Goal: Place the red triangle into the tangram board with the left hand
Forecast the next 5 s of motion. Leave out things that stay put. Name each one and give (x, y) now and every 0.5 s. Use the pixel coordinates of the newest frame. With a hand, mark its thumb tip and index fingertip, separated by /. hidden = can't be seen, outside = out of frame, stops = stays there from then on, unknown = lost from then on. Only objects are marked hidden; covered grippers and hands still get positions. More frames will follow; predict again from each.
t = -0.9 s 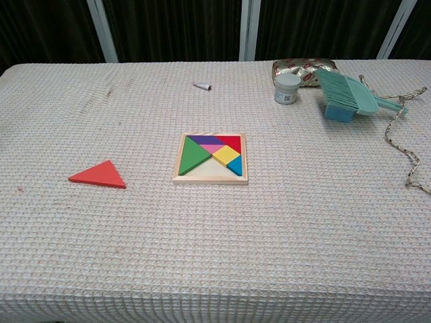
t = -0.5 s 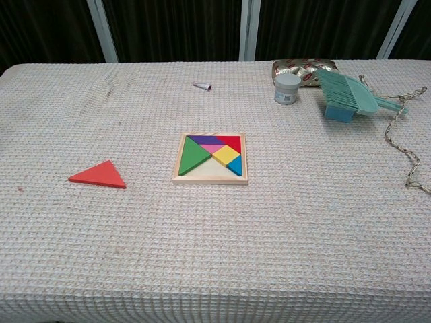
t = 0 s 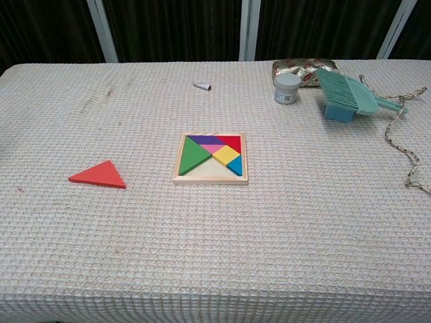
large red triangle piece: (101, 176) (101, 176) (101, 176) (101, 176) (101, 176) (101, 176) (101, 176) (102, 176) (109, 166) (142, 158) (186, 159)
left robot hand: outside (1, 195)/(36, 127) (50, 194)/(78, 135) (80, 190)/(103, 142) (93, 188)/(112, 149) (97, 188)/(113, 156) (98, 188)/(112, 161) (100, 187)/(113, 161) (106, 176)/(118, 150) (139, 169)/(147, 143) (183, 169)/(187, 143)

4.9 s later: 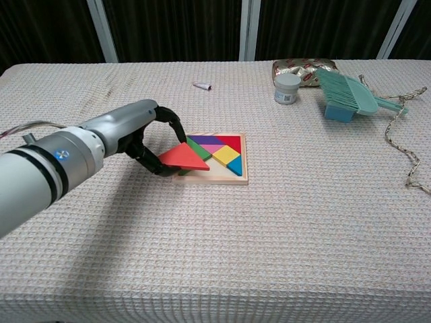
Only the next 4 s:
large red triangle piece: (183, 158) (196, 160) (205, 164) (205, 165) (204, 164) (204, 164) (208, 166) (210, 167) (211, 168)
left robot hand: (181, 168)/(185, 142) (194, 171)/(196, 145) (203, 174)/(204, 148) (205, 173)/(208, 146) (188, 165)/(194, 140) (175, 174)/(179, 154) (179, 182)/(184, 164) (183, 184)/(187, 167) (185, 186)/(189, 169)

